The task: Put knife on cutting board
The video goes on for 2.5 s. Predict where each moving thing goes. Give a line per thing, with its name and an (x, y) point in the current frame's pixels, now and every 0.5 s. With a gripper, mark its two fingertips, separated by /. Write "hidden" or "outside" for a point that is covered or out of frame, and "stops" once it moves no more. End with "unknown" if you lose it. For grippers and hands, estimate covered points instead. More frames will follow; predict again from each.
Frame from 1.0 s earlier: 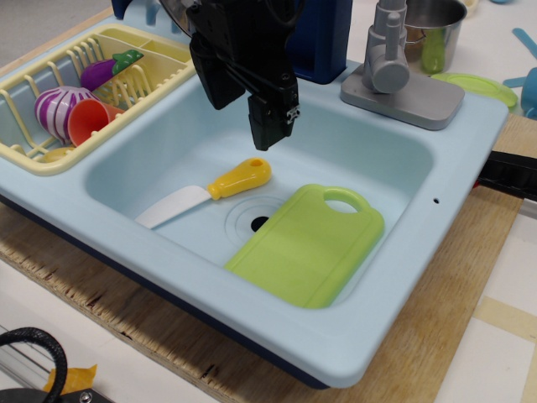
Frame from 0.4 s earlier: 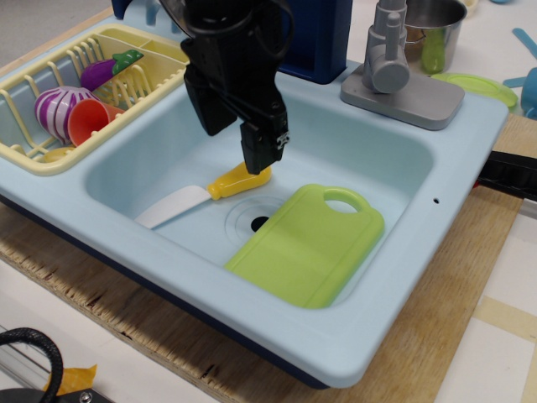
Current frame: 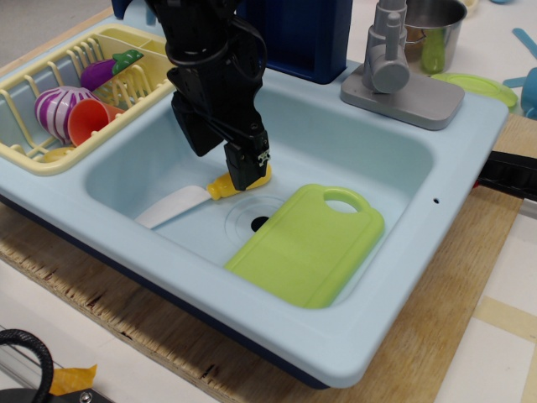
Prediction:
toy knife with yellow handle: (206, 193) (205, 193) (205, 194) (235, 183) (265, 208) (292, 233)
black robot gripper: (202, 153)/(241, 188) (212, 172)/(244, 202) (224, 170)/(248, 193) (262, 153)/(289, 175) (294, 181)/(324, 207) (308, 185)/(347, 217)

